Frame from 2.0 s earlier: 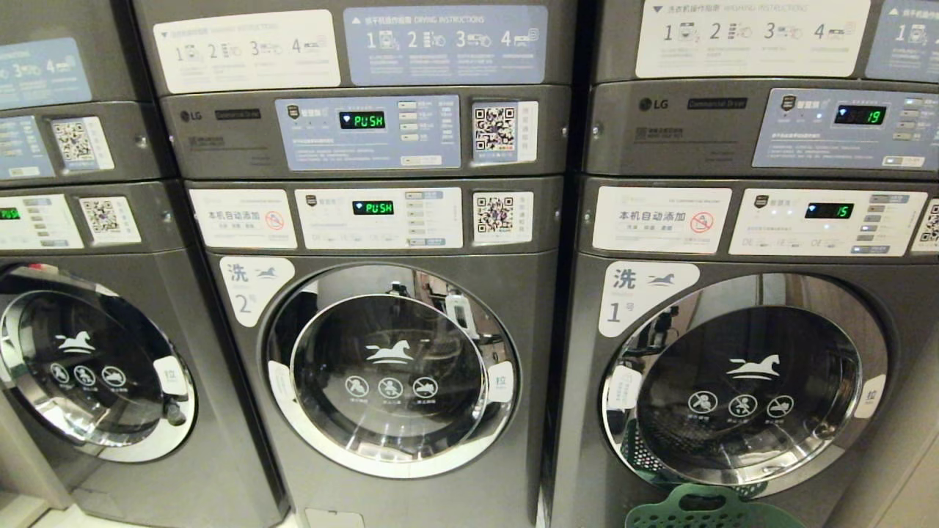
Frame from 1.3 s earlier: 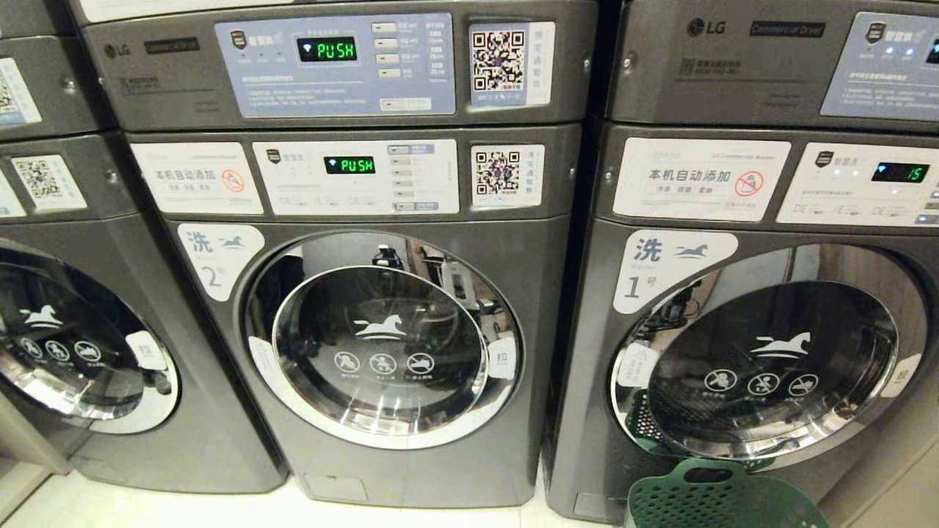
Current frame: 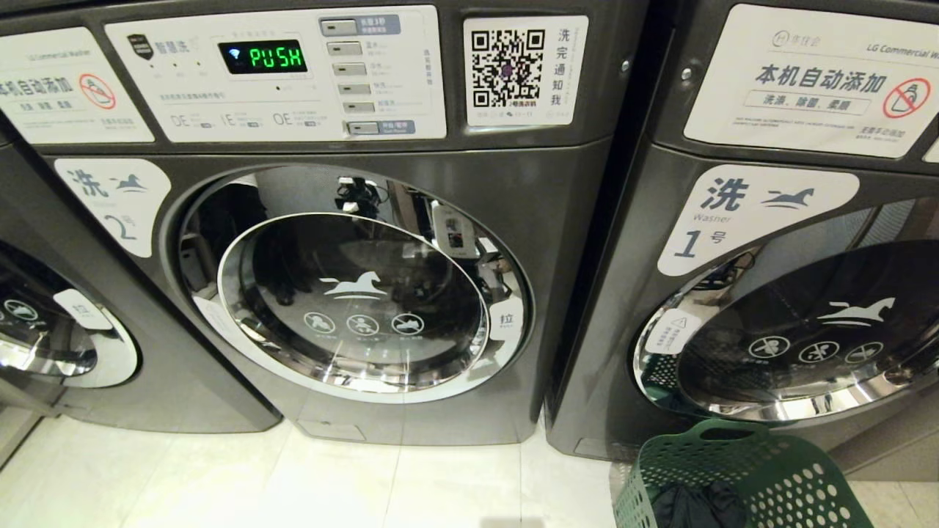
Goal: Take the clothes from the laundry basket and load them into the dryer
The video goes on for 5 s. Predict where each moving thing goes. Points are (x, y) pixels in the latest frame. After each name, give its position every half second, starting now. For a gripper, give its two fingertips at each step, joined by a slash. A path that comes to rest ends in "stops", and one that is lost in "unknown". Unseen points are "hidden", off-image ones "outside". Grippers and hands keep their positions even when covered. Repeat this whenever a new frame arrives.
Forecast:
dark garment: (700, 510) (703, 499) (705, 489) (708, 482) (718, 481) (731, 480) stops
robot's right gripper: outside outside outside outside outside outside outside outside outside (842, 514)/outside outside

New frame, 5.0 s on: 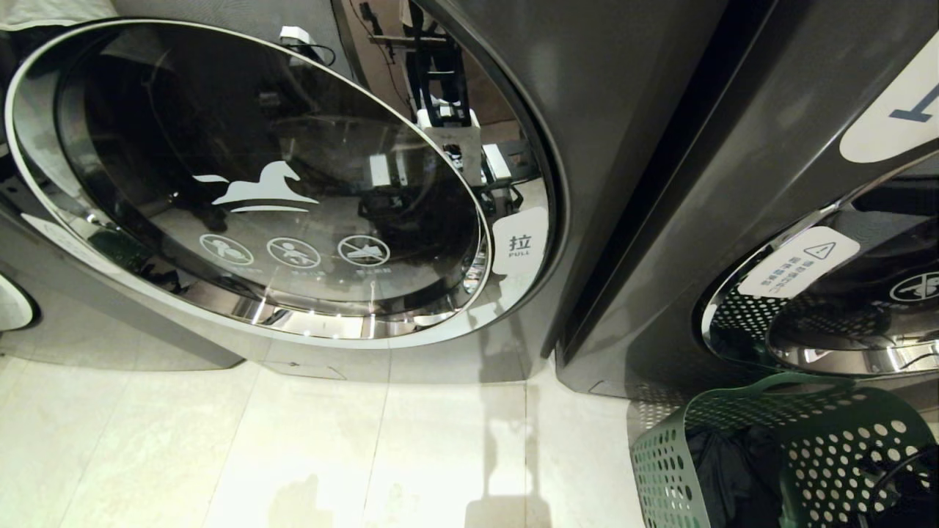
dark garment: (731, 480) (731, 480) (731, 480) (731, 480) (731, 480) (731, 480) (731, 480) (731, 480) (735, 480) (753, 477) (791, 475)
robot's right gripper: outside (786, 521)/outside (750, 500)/(795, 499) (737, 491)/(780, 485) (720, 490)/(762, 484) (722, 491)/(751, 486) (735, 490)/(738, 489) (738, 487)/(742, 487) (751, 485)/(754, 485) (783, 475)/(786, 475) (843, 463)/(848, 463)

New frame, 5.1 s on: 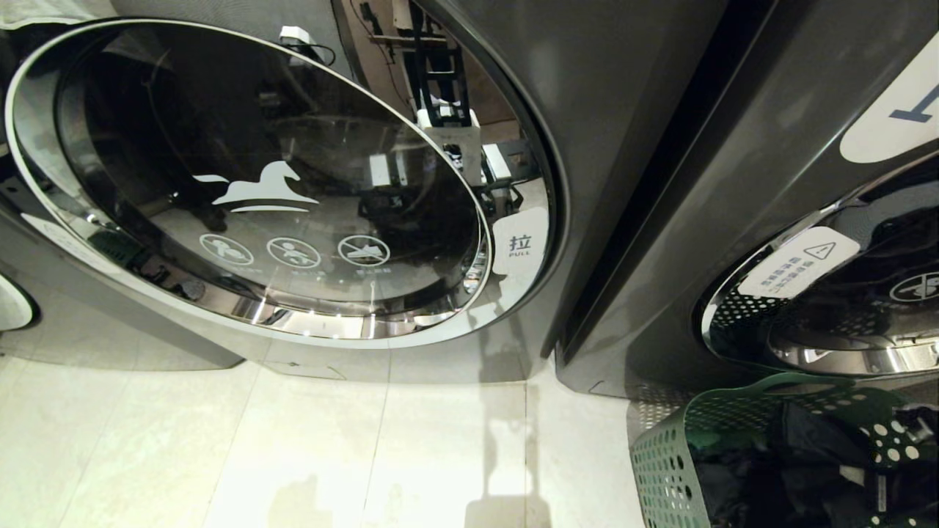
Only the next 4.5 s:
dark garment: (797, 475) (841, 475) (842, 467) (844, 459) (858, 467) (865, 485) (866, 494) (861, 499) stops
robot's right gripper: (849, 464)/(854, 464) (911, 479)/(918, 480) outside outside outside outside outside outside outside outside

